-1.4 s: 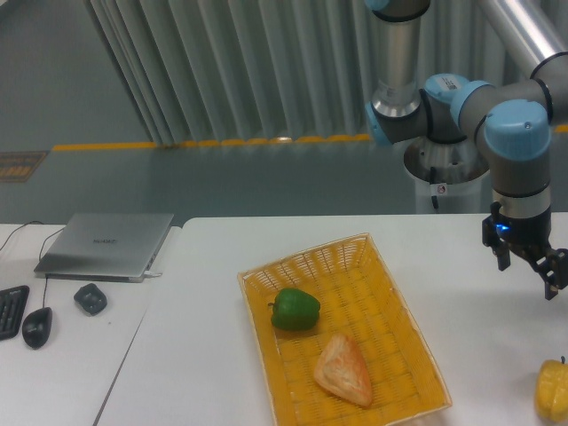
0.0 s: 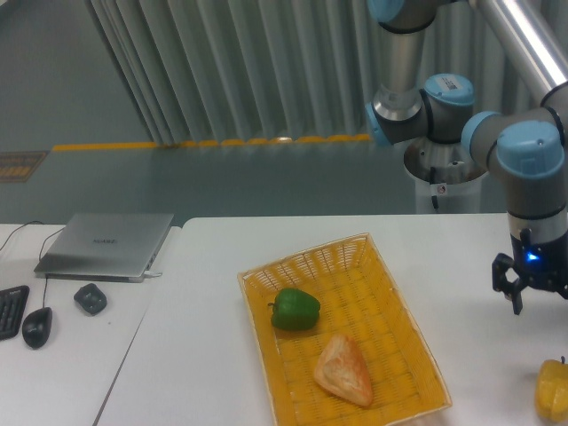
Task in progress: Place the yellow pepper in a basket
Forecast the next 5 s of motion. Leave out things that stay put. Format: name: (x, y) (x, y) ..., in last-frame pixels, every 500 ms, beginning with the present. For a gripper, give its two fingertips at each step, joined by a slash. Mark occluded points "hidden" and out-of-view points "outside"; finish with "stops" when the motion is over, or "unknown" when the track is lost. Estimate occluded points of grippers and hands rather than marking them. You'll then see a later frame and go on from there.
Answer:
yellow bell pepper: (554, 390) (554, 390) (554, 390) (554, 390) (554, 386) (552, 370) (503, 334) (436, 298) (380, 286) (361, 292) (342, 299)
gripper: outside/(522, 309) outside/(531, 342) outside/(533, 363) outside/(539, 372) outside/(546, 373) outside/(557, 369) (541, 320)/(521, 314) (449, 294)/(433, 287) (384, 281)/(371, 272) (387, 283)/(354, 259) (417, 285)/(382, 262)

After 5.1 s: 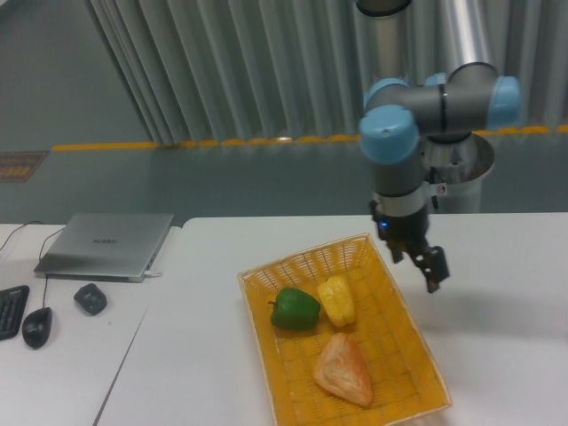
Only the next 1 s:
gripper: (429, 288)/(396, 262) (517, 292)/(484, 260) outside/(545, 266)

